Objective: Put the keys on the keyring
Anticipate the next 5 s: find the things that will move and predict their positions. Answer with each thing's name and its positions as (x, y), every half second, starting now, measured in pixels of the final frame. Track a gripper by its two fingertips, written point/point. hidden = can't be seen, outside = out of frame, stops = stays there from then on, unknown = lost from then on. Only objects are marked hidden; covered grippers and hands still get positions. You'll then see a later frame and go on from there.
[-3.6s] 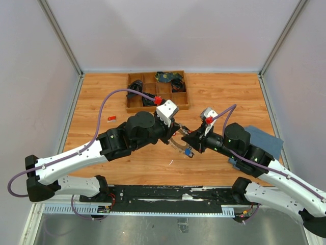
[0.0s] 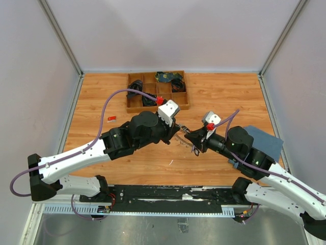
large keyring with small rings and blue tag: (185, 139) (183, 142) (181, 146) (178, 149) (177, 151) stops
robot's left gripper: (180, 128)/(180, 128) (180, 127)/(180, 127) (179, 128)/(179, 128) (172, 133)/(172, 133) (173, 143)/(173, 143) (174, 149)/(174, 149) (173, 150)/(173, 150) (173, 151)/(173, 151) (173, 153)/(173, 153) stops
robot's right gripper: (185, 134)/(186, 133) (188, 132)/(188, 132) (188, 134)/(189, 133) (187, 141)/(192, 130) (183, 146)/(184, 142) (176, 153)/(176, 150) (175, 155)/(175, 150) (177, 155)/(177, 149) (179, 153)/(179, 147) (176, 152)/(176, 146) (175, 154)/(175, 149)

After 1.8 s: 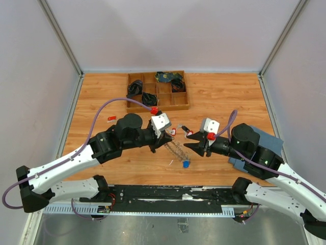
robot's left gripper: (172, 139)/(172, 139) (173, 148)/(173, 148) (173, 150)/(173, 150) (173, 151)/(173, 151) (173, 153)/(173, 153) (174, 154)/(174, 154) (174, 155)/(174, 155) (174, 155)/(174, 155) (172, 148)/(172, 152) (168, 141)/(169, 145) (158, 127)/(162, 134)
robot's right gripper: (184, 143)/(186, 137) (177, 151)/(177, 148) (176, 154)/(176, 150) (175, 155)/(175, 149) (181, 154)/(181, 146) (177, 151)/(177, 145) (176, 153)/(175, 148) (174, 155)/(174, 153) (175, 149)/(175, 149) (179, 138)/(179, 137) (179, 140)/(179, 140)

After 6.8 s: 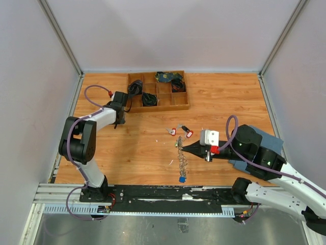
large keyring with small rings and blue tag: (181, 159) (179, 157) (181, 155) (182, 153) (186, 143) (190, 144) (199, 139) (200, 139) (195, 148) (193, 145) (193, 146)
robot's left gripper: (112, 123)/(117, 122) (112, 119)/(117, 119) (115, 117)/(115, 117) (124, 112)/(124, 112) (154, 106)/(154, 106) (156, 147)/(156, 147) (158, 151)/(158, 151) (157, 151)/(159, 153) (155, 152)/(158, 154) (155, 151)/(158, 152) (151, 153)/(155, 155)
robot's right gripper: (182, 149)/(182, 148) (181, 149)/(181, 149) (181, 149)/(181, 149) (182, 141)/(182, 141) (192, 131)/(192, 131) (198, 130)/(198, 130) (201, 130)/(201, 130) (200, 131)/(200, 131) (199, 133)/(199, 133) (198, 133)/(198, 133) (196, 134)/(196, 134)

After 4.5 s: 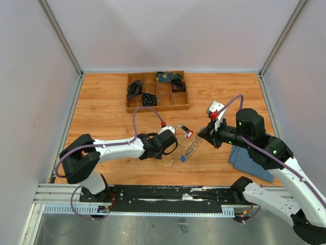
robot's left gripper: (155, 151)/(158, 152) (151, 153)/(155, 155) (149, 150)/(153, 151) (149, 151)/(153, 152) (149, 153)/(153, 153) (151, 153)/(154, 154) stops

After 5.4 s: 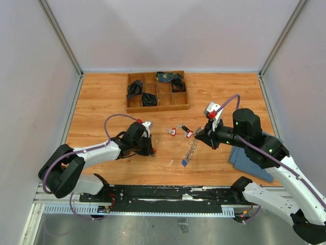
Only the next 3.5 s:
large keyring with small rings and blue tag: (192, 146) (190, 148) (188, 148) (188, 144) (180, 138) (174, 140) stops
key with red tag: (154, 152) (157, 139) (164, 124) (172, 123) (169, 126) (170, 128) stops
robot's left gripper: (153, 153)/(153, 153) (157, 137)/(157, 137) (162, 120)/(162, 120) (169, 119)/(169, 119) (169, 122)/(169, 122) stops
robot's right gripper: (195, 136)/(195, 136) (194, 137)/(194, 136) (191, 138)/(191, 137) (189, 135)/(189, 135) (181, 126)/(181, 126) (177, 125)/(177, 124) stops

